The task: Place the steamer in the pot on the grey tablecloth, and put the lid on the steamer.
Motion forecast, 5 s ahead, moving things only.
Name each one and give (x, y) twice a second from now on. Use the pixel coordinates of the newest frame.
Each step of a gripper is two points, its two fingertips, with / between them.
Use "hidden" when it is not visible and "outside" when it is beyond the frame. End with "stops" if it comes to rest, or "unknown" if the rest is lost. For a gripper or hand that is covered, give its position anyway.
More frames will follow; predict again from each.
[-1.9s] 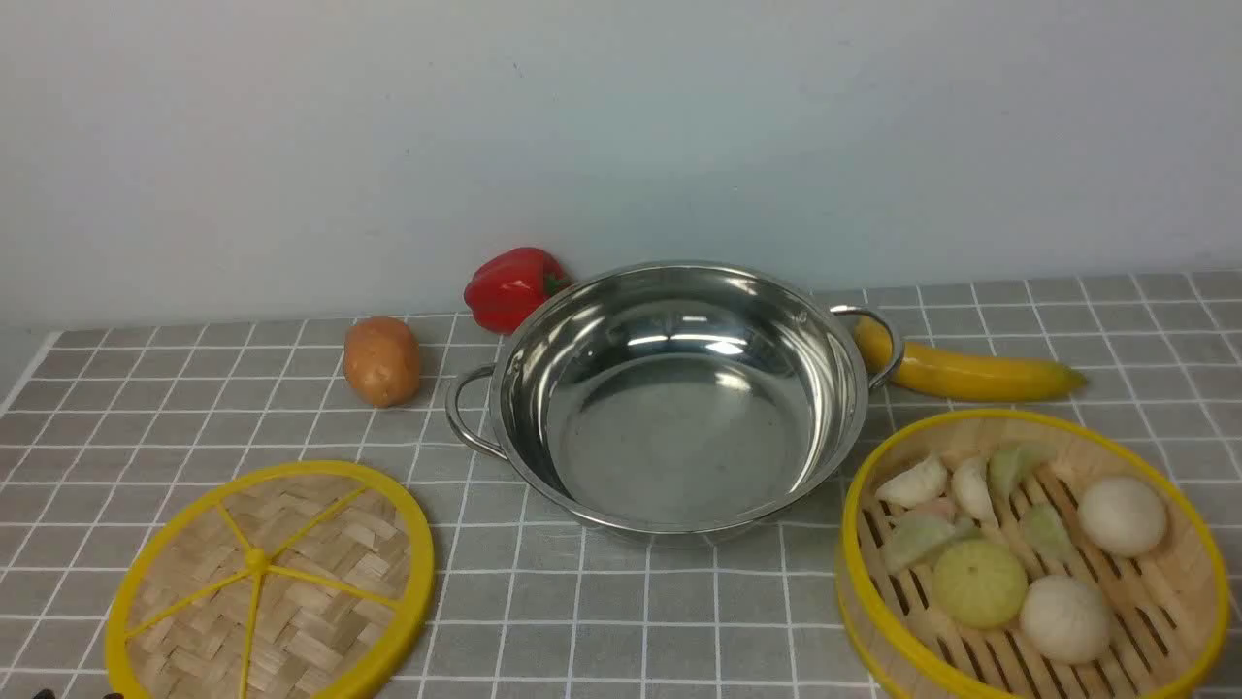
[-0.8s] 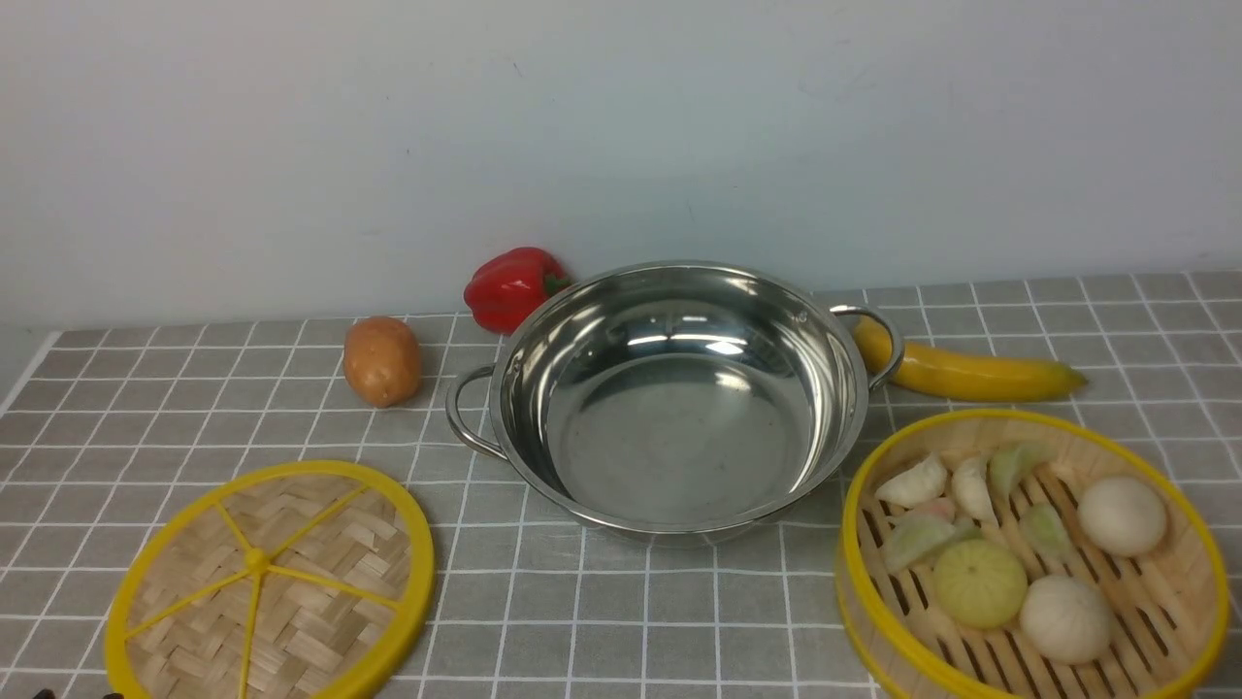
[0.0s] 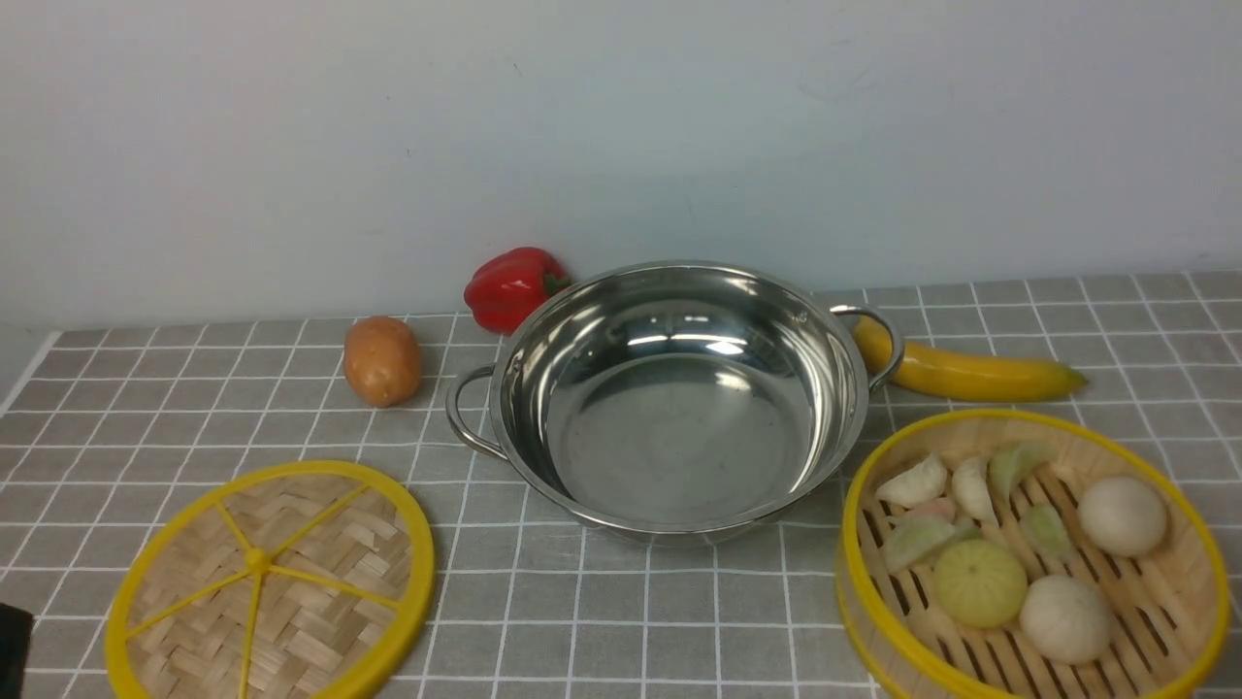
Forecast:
yellow-rimmed bamboo steamer with dumplings: (1034, 565) (1034, 565) (1034, 565) (1034, 566) (1034, 568) (1096, 588) (898, 392) (747, 366) (673, 388) stops
robot's left gripper: outside/(5, 617) outside outside/(52, 518) (164, 542)/(211, 543) (159, 540)/(204, 542) (157, 532)/(203, 534) (155, 530)/(201, 532) (157, 527)/(203, 529) (162, 521)/(208, 523) (183, 523)/(226, 524) (214, 519)/(255, 520)
robot's right gripper: outside outside outside (1218, 555)/outside (1185, 601)/(1223, 602) outside (1081, 328)/(1092, 326) (803, 324)/(812, 322) (790, 359)/(798, 357) (763, 350)/(808, 341) (784, 92)/(853, 82)

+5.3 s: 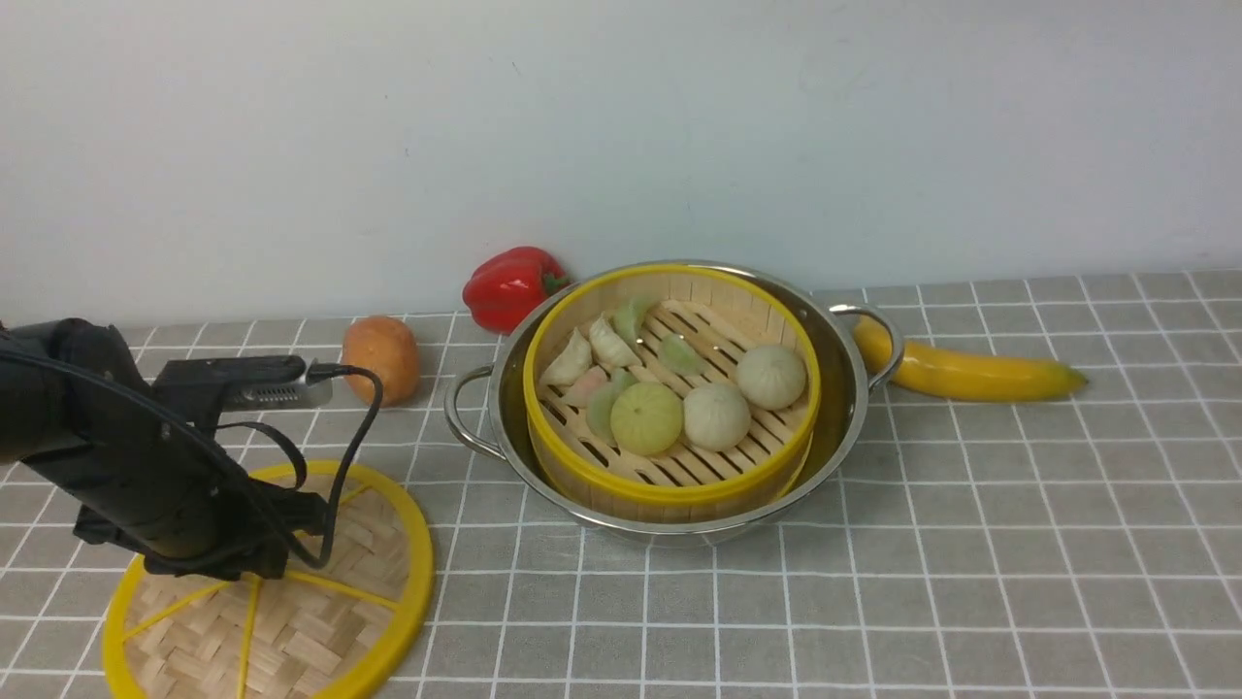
yellow-rimmed woven bamboo lid: (270, 586) (219, 487) (569, 293) (681, 338) (656, 322) (666, 340) (669, 353) (673, 367) (668, 369) (658, 350) (657, 336)
robot's left gripper: (245, 563)/(284, 561) (203, 448)/(225, 449) (547, 261)/(565, 271) (668, 308)/(684, 319) (649, 286)/(664, 298) (653, 295)/(669, 306) (669, 323)/(684, 334) (674, 334)/(689, 345) (658, 320)/(673, 330) (653, 297)/(669, 308) (652, 291)/(668, 302)

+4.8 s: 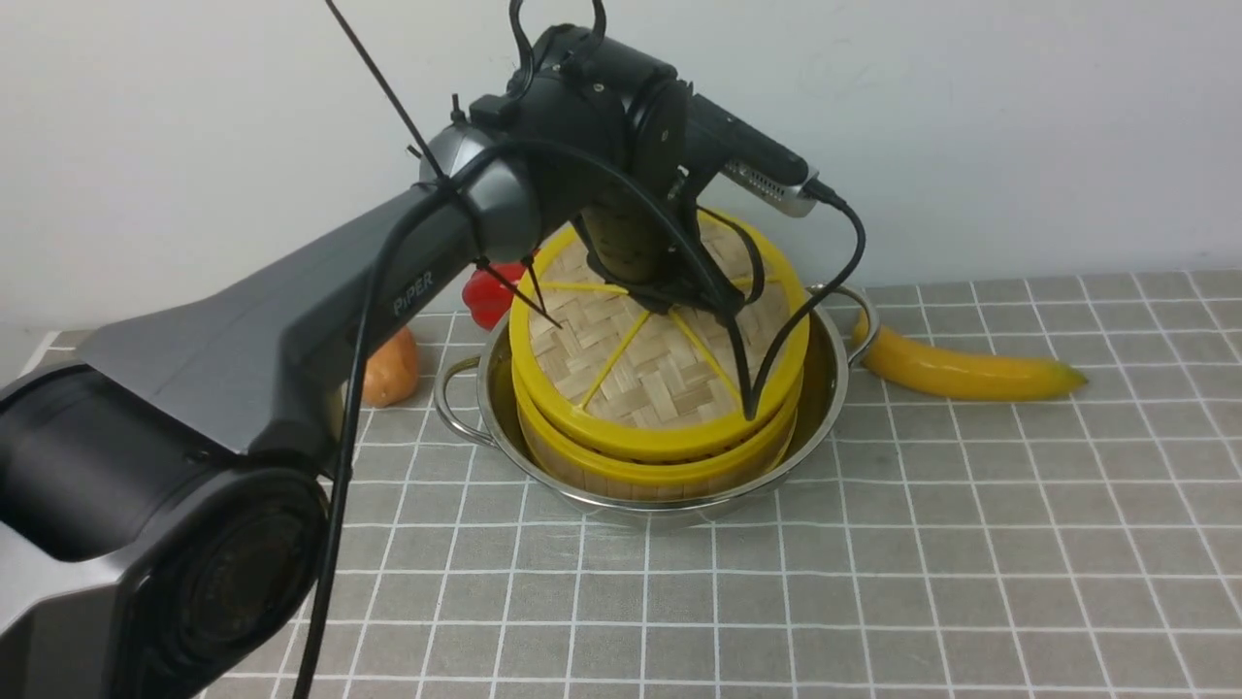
yellow-rimmed woven bamboo lid: (658, 334) (657, 340) (655, 346) (654, 352) (657, 356) stops
robot's left gripper: (655, 291)/(670, 302) (637, 274)/(654, 284) (644, 278)/(661, 289) (653, 299)/(669, 309) (657, 302)/(673, 312) (651, 312)/(666, 322) (654, 308)/(673, 320) (585, 71)/(653, 108) outside (218, 495)/(218, 495) (193, 531)/(197, 533)

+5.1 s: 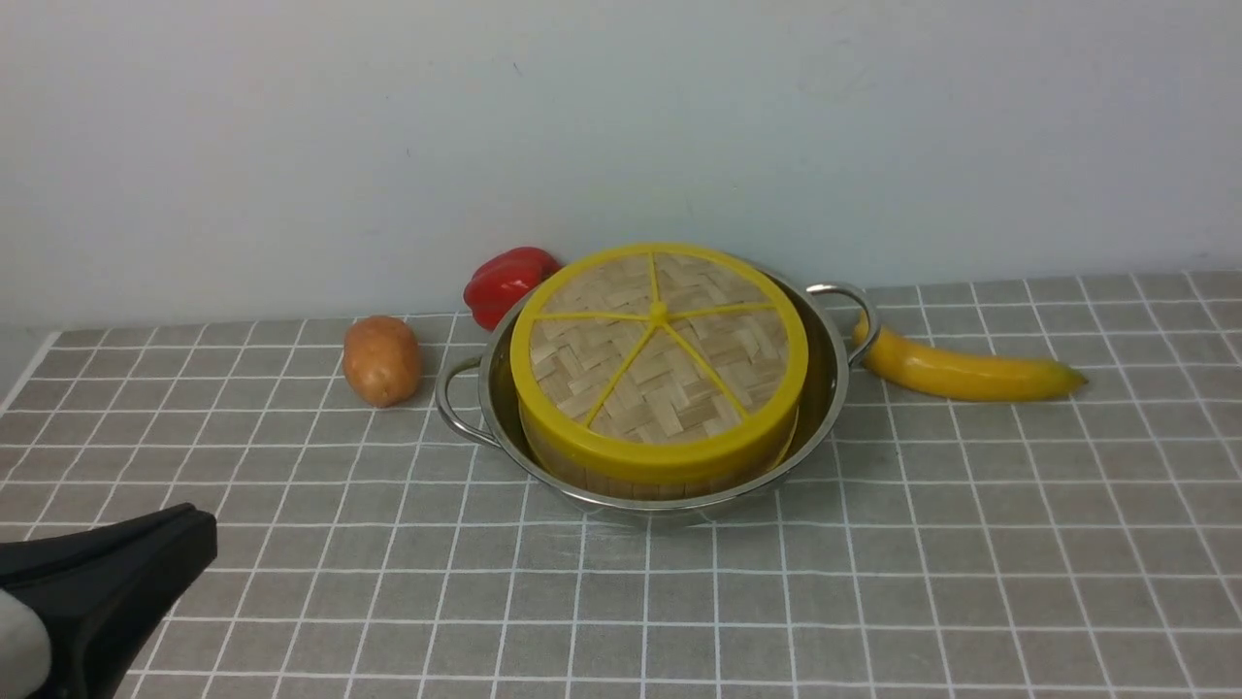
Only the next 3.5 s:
robot's left gripper: (195, 531)/(200, 533) (106, 616)/(116, 618) outside/(13, 692) outside outside outside stops

